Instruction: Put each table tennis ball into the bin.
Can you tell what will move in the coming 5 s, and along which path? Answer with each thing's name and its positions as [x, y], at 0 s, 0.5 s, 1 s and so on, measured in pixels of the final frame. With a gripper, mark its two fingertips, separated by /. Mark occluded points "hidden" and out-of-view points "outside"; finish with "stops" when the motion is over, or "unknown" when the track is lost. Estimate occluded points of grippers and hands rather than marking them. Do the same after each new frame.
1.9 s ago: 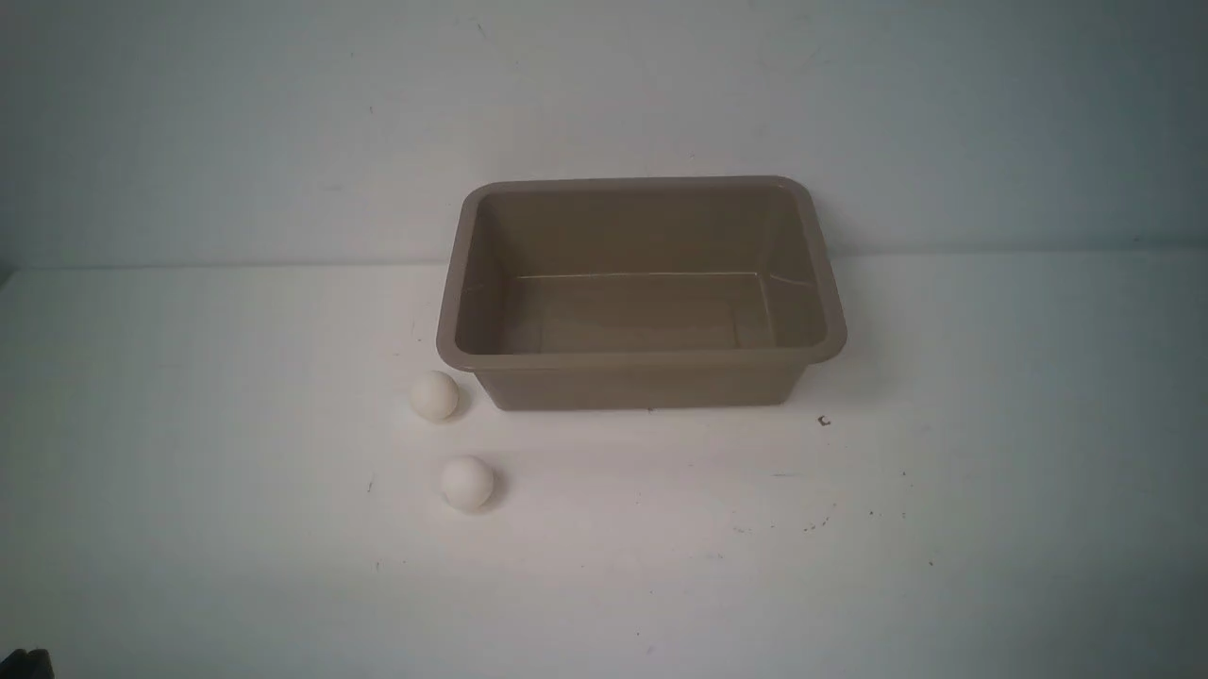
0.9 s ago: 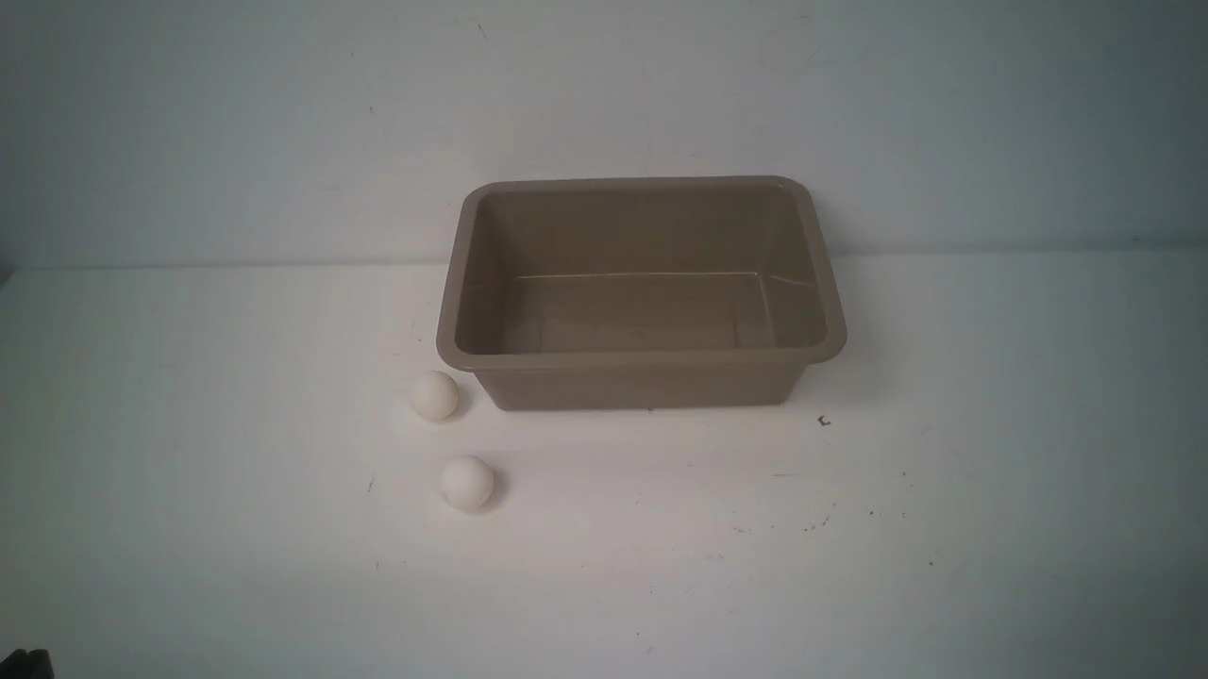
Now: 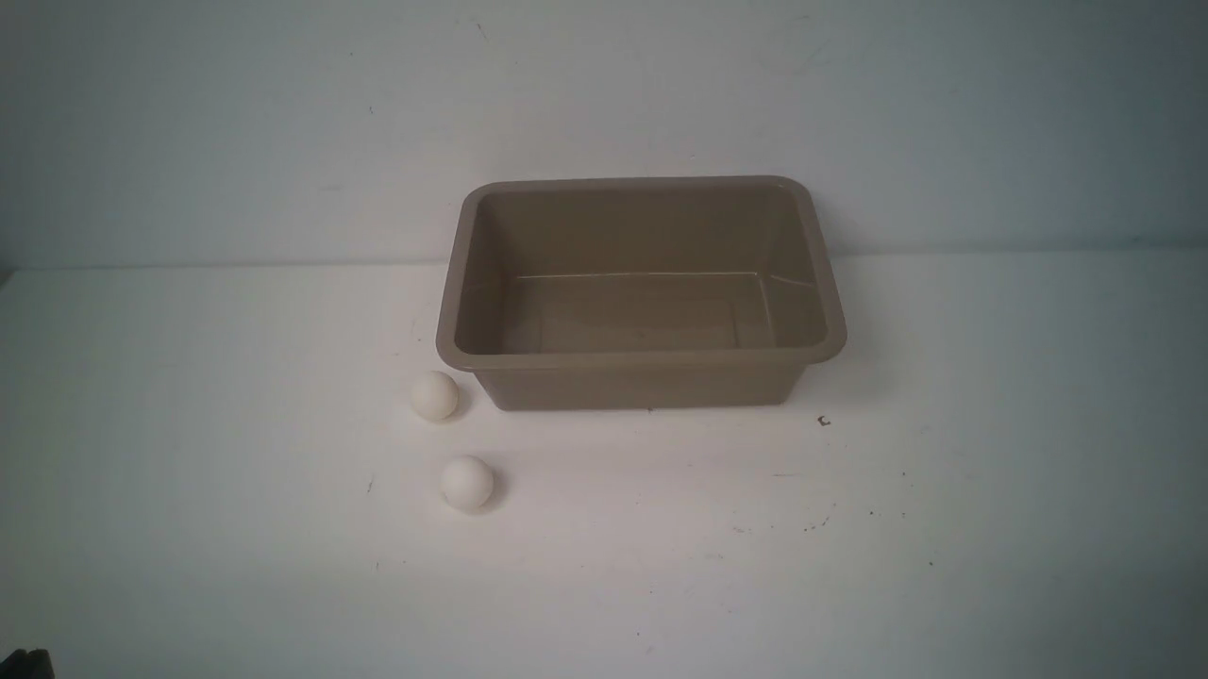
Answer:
robot's left gripper: [37, 672]/[37, 672] [112, 643]/[112, 643] [86, 599]/[86, 599] outside [282, 429]/[282, 429] [380, 481]/[387, 483] [402, 474]/[411, 478] [393, 457]/[455, 484] [442, 435]/[507, 464] [435, 465]/[497, 496] [439, 472]/[501, 503]

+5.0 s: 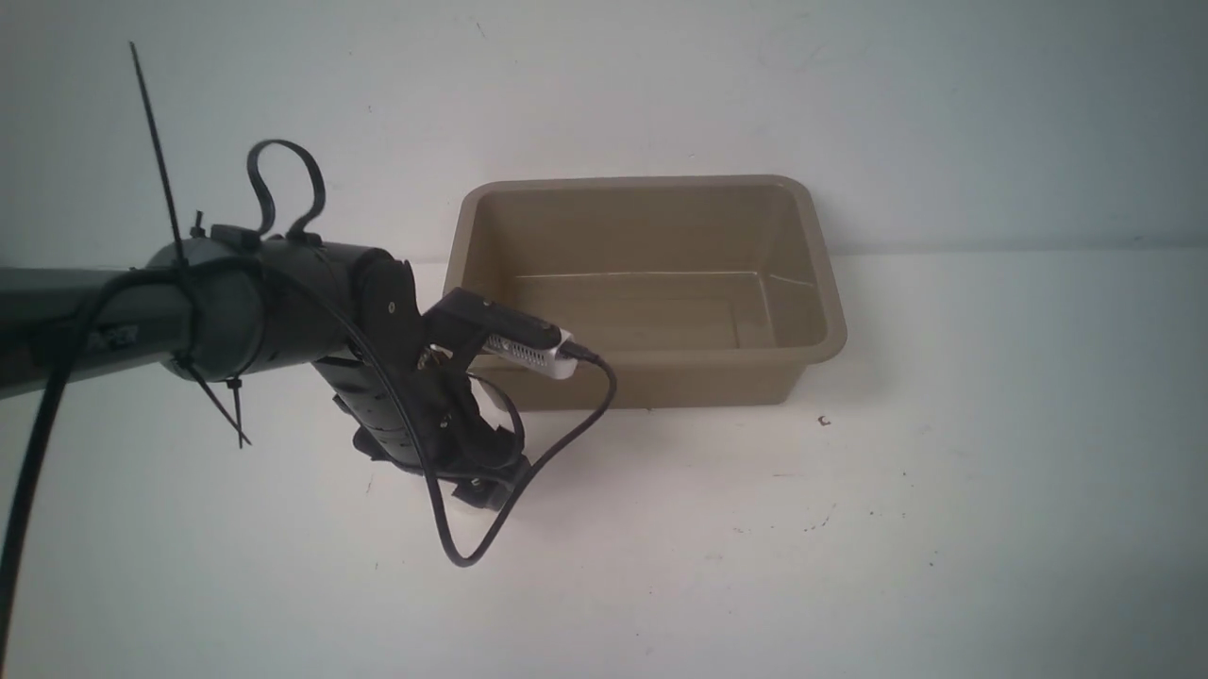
white table tennis ball: [466, 483] hidden hidden hidden [591, 370] [596, 371] [583, 373] [575, 372] [584, 369] stops
robot's left gripper: [439, 472]/[501, 503] [450, 494]/[489, 513] [498, 319]/[542, 343] [545, 293]/[583, 316] [531, 283]/[579, 313] [350, 162]/[350, 162] [288, 404]/[288, 404] [385, 401]/[392, 404] [392, 392]/[428, 407] [393, 398]/[433, 417] [410, 374]/[457, 393]

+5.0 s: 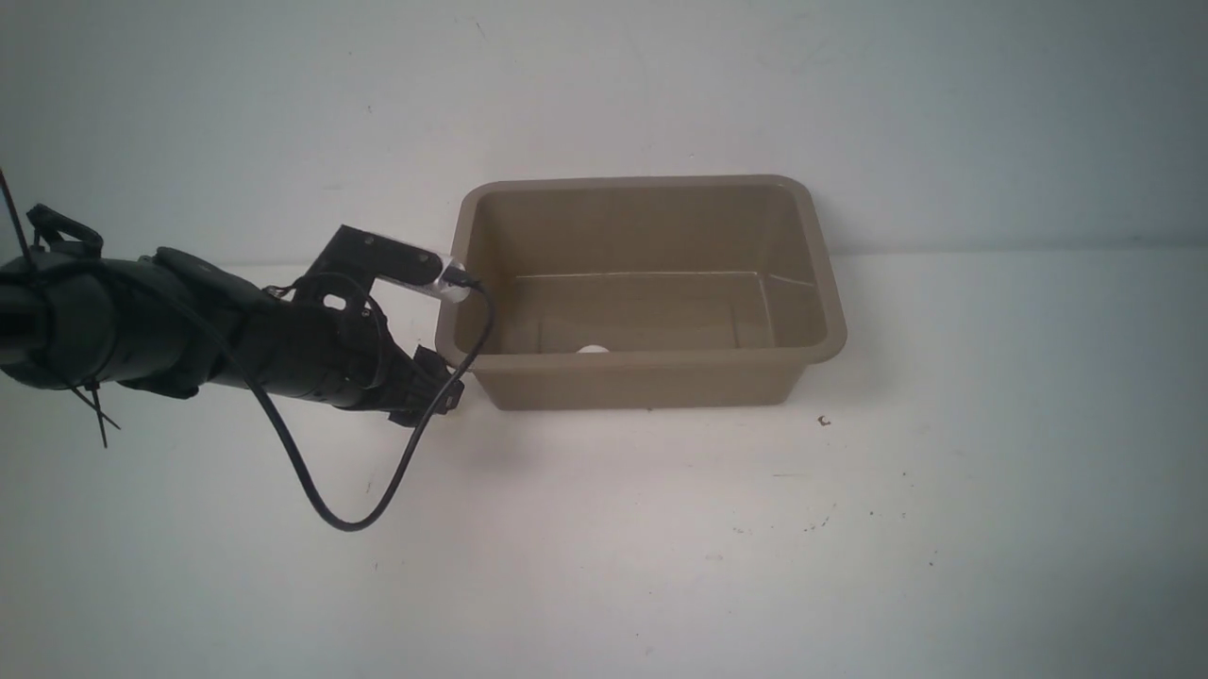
white table tennis ball: [434, 396] hidden hidden hidden hidden [513, 321] hidden [613, 279] [628, 278] [655, 277] [687, 277]
robot's left gripper: [410, 374]/[457, 393] [417, 394]/[462, 407] [417, 387]/[451, 395] [327, 344]/[365, 347] [491, 295]/[532, 310] [497, 295]/[547, 318] [518, 261]/[543, 271] [235, 309]/[235, 309] [183, 461]/[183, 461] [55, 485]/[55, 485] [85, 491]/[85, 491]

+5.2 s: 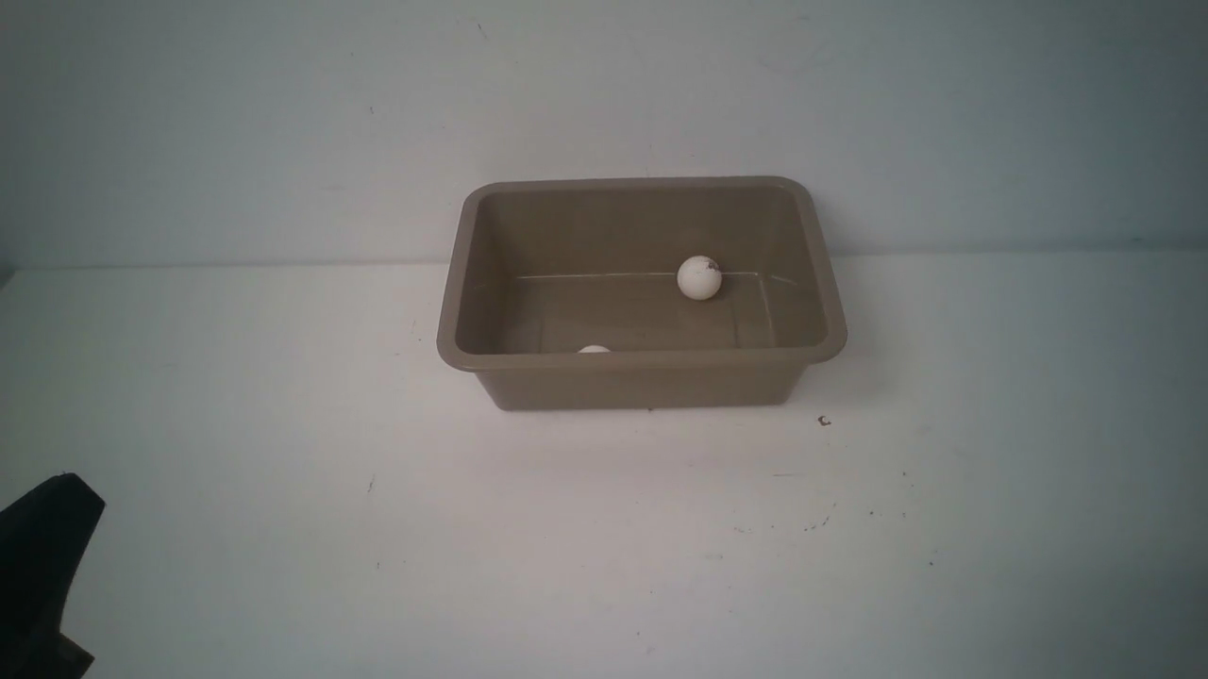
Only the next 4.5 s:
robot's left gripper: [71, 487]/[71, 487] outside outside outside outside [4, 603]/[4, 603] outside stops

